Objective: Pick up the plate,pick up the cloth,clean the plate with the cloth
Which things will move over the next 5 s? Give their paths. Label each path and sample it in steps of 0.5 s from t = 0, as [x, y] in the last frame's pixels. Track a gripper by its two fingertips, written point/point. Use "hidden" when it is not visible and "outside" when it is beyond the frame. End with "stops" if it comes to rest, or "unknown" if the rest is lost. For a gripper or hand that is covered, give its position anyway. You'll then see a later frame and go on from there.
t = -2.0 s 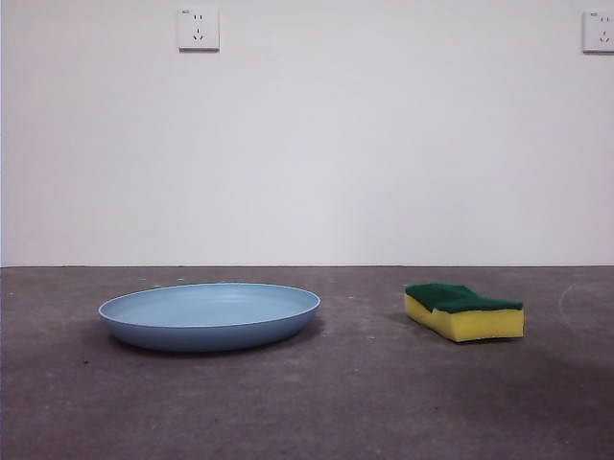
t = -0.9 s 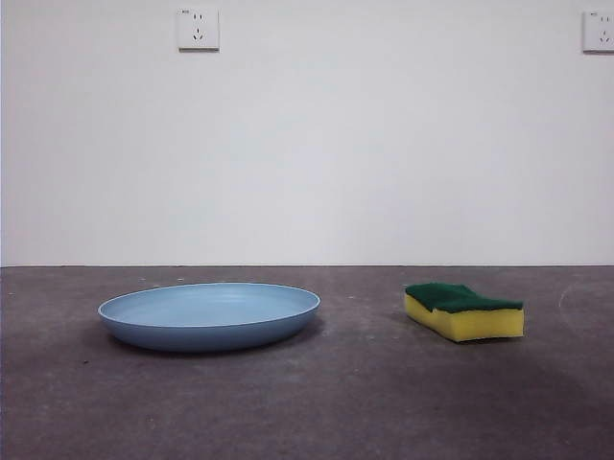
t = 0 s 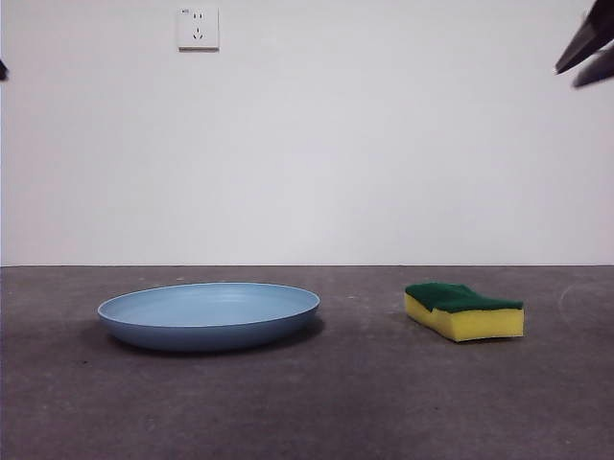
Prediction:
blue plate: [209, 316] [209, 316] [209, 316] [209, 316] [209, 316] [213, 311] [216, 267] [197, 164] [190, 158] [192, 155] [262, 177]
yellow and green sponge: [463, 312] [463, 312] [463, 312] [463, 312] [463, 312] [463, 312] [463, 312] [463, 312] [463, 312] [458, 305] [359, 175]
left gripper: [5, 80]/[9, 74] [9, 159]/[78, 103] [66, 198]/[136, 164] [85, 279]/[155, 256] [95, 316]/[166, 300] [112, 310]/[156, 302] [138, 246]/[146, 243] [118, 141]/[125, 139] [113, 133]/[120, 131] [116, 131]/[123, 129] [179, 149]/[186, 148]
right gripper: [556, 72]/[574, 86] [523, 56]/[602, 125] [521, 55]/[603, 126] [521, 55]/[603, 126] [521, 55]/[603, 126] [519, 51]/[600, 122] [496, 70]/[573, 130] [431, 172]/[508, 195] [425, 308]/[498, 300] [447, 309]/[466, 303] [352, 177]/[365, 174]

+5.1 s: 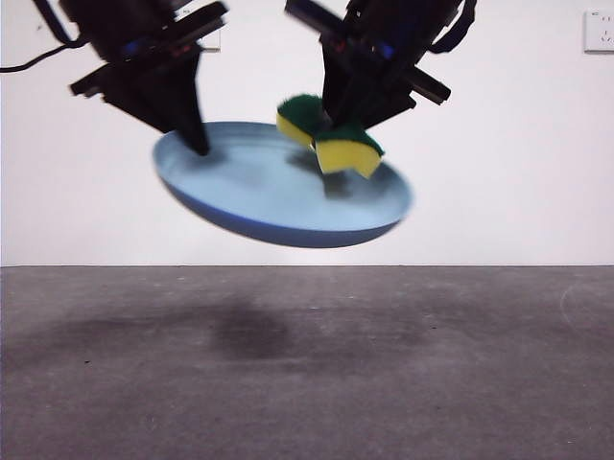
blue plate: [283, 184] [339, 152] [315, 156] [336, 116] [327, 133] [259, 188] [220, 253] [220, 318] stops
yellow and green sponge: [329, 135] [284, 134] [354, 149] [281, 115] [341, 139] [359, 92] hidden hidden [450, 119] [451, 294] [459, 314]
left gripper: [199, 155]/[205, 153] [240, 124]/[247, 121] [224, 134]/[231, 130] [244, 107]/[250, 103] [236, 124]/[242, 120] [178, 161]/[184, 159] [139, 221]/[164, 217] [122, 294]/[179, 285] [139, 146]/[210, 120] outside outside
right gripper: [322, 137]/[335, 135] [279, 134]/[291, 133] [348, 154]/[360, 151] [276, 118]/[288, 117] [334, 144]/[347, 141] [352, 99]/[364, 94] outside outside [441, 124]/[455, 120] [440, 300]/[459, 293] [425, 312]/[477, 299]

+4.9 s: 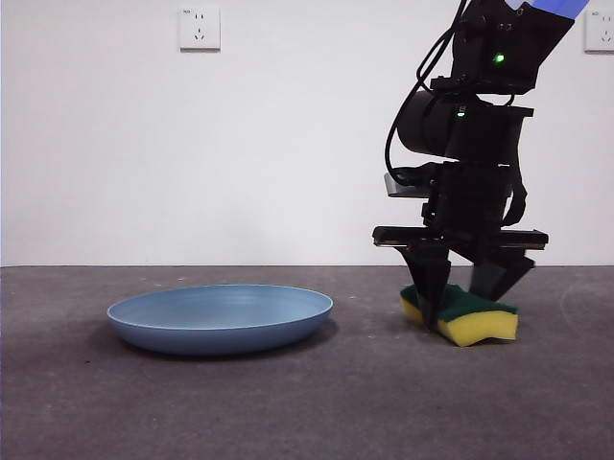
right gripper: [430, 327]/[476, 310] [404, 255]/[480, 254] [429, 118]/[450, 120] [512, 118]/[516, 123] [542, 123]/[546, 129] [544, 122]/[548, 127] [544, 122]/[548, 127] [544, 122]/[548, 127] [544, 122]/[548, 127] [544, 122]/[548, 127] outside

